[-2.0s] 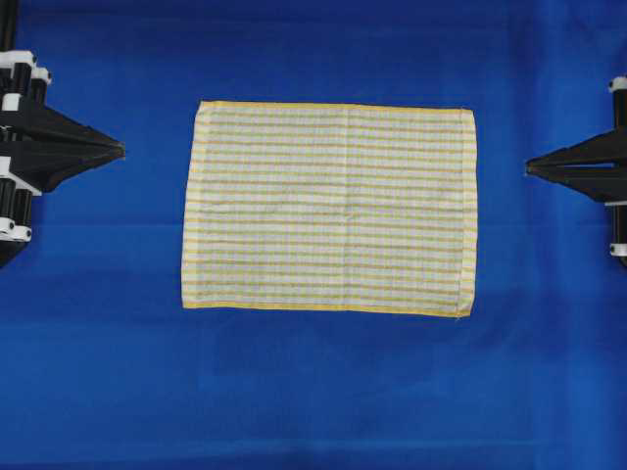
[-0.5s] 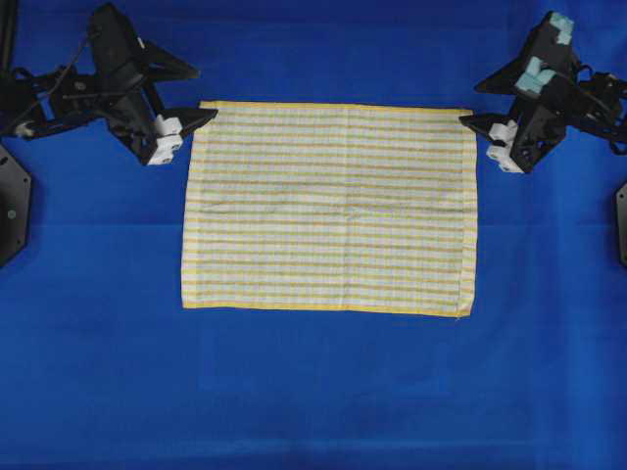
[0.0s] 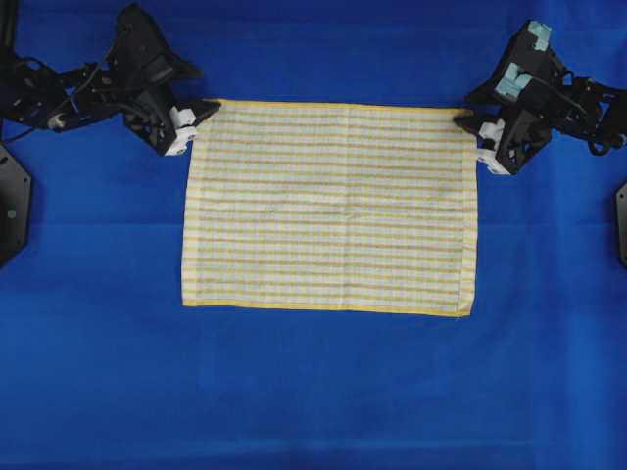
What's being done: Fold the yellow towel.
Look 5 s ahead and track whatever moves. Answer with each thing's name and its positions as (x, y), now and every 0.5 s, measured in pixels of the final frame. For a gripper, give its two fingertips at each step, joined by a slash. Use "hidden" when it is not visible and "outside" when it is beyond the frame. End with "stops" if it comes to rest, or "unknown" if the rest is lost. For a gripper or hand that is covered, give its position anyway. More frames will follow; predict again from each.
yellow striped towel: (331, 208) (331, 206) (331, 192) (330, 194) (329, 215) (329, 234) stops
robot's left gripper: (197, 74)/(218, 109) (212, 102)/(214, 107) (201, 82)/(203, 87) (197, 80)/(199, 85) (193, 143)/(194, 148) (195, 230)/(195, 235) (194, 247)/(194, 252) (193, 252)/(192, 258) (195, 242)/(194, 269) (196, 183)/(203, 230) (199, 162)/(211, 206)
robot's right gripper: (453, 119)/(471, 95) (459, 111)/(464, 104) (457, 91)/(462, 84) (460, 90)/(465, 82) (468, 146)/(471, 138) (467, 212)/(470, 204) (466, 240)/(468, 231) (457, 254)/(458, 245) (456, 279)/(460, 235) (457, 236)/(469, 187) (458, 204)/(477, 161)

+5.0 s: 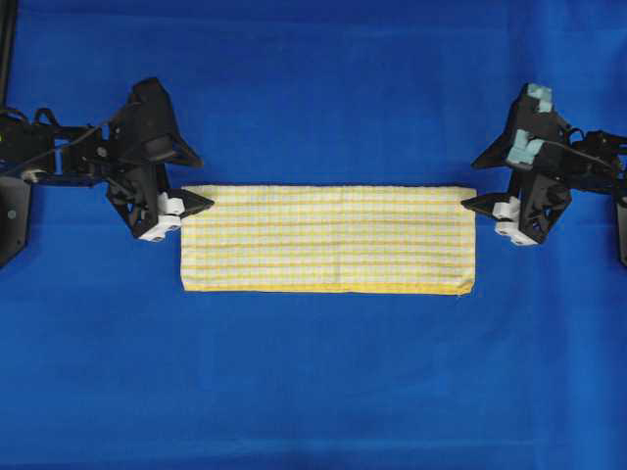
yellow striped towel: (329, 239) (329, 238) (329, 233) (330, 221) (341, 197) (355, 175) (379, 161) (382, 157) (374, 159) (357, 166) (350, 173)
robot's left gripper: (199, 162)/(210, 206) (195, 168)/(206, 207) (199, 186)/(200, 191) (199, 172)/(200, 177) (220, 204)/(220, 209) (288, 269)/(287, 275) (383, 297)/(383, 303) (424, 300)/(423, 306) (384, 303)/(383, 310) (341, 302)/(340, 308) (326, 305)/(326, 311)
robot's right gripper: (459, 204)/(477, 161) (455, 202)/(469, 169) (459, 194)/(462, 187) (468, 178)/(470, 170) (467, 153)/(470, 144) (430, 48)/(434, 41) outside outside (370, 3)/outside (340, 4)/outside (331, 17)/(336, 9)

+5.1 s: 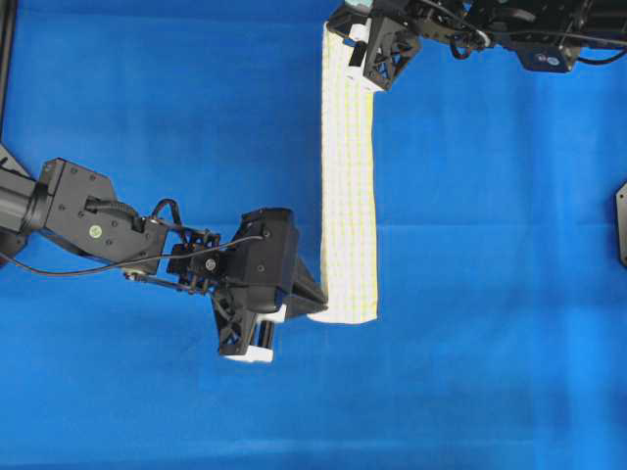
yellow striped towel: (349, 174) (321, 169) (321, 169) (321, 169) (321, 169) (321, 169) (321, 169) (322, 166) (322, 162) (322, 169) (322, 194)
robot's left gripper: (326, 304)/(325, 313) (327, 295)/(321, 334) (301, 202)/(299, 241) (272, 119)/(279, 168) (263, 44)/(286, 95) (263, 12)/(293, 55) (276, 16)/(299, 48) (288, 34)/(292, 39) (290, 20)/(294, 25) (289, 46)/(292, 51) (286, 115)/(288, 121)
robot's right gripper: (329, 18)/(334, 10) (315, 33)/outside (344, 32)/outside (392, 76)/(417, 31) (370, 60)/(401, 19) (355, 49)/(390, 19) (354, 51)/(388, 25) (362, 46)/(368, 41) (360, 33)/(366, 28) (363, 44)/(368, 38) (364, 113)/(368, 107)

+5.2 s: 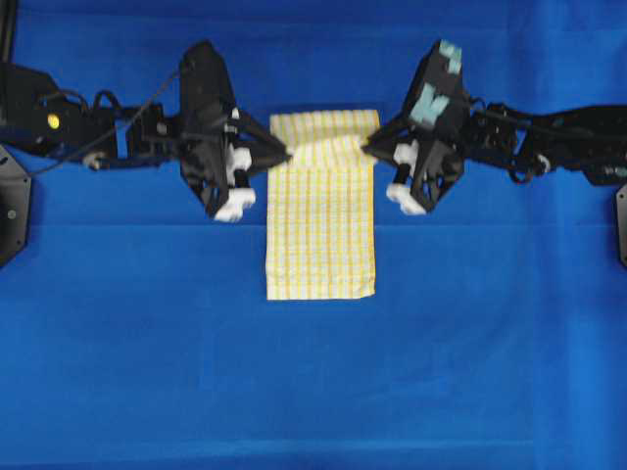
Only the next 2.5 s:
yellow striped towel: (321, 205) (321, 222) (320, 227) stops
robot's left gripper: (288, 148)/(290, 155) (289, 229)/(290, 237) (273, 256)/(272, 264) (273, 264)/(272, 272) (273, 264)/(272, 272) (274, 241)/(273, 283)
robot's right gripper: (363, 145)/(367, 138) (356, 207)/(360, 199) (356, 237)/(359, 228) (354, 255)/(356, 246) (353, 260)/(356, 251) (348, 280)/(360, 239)

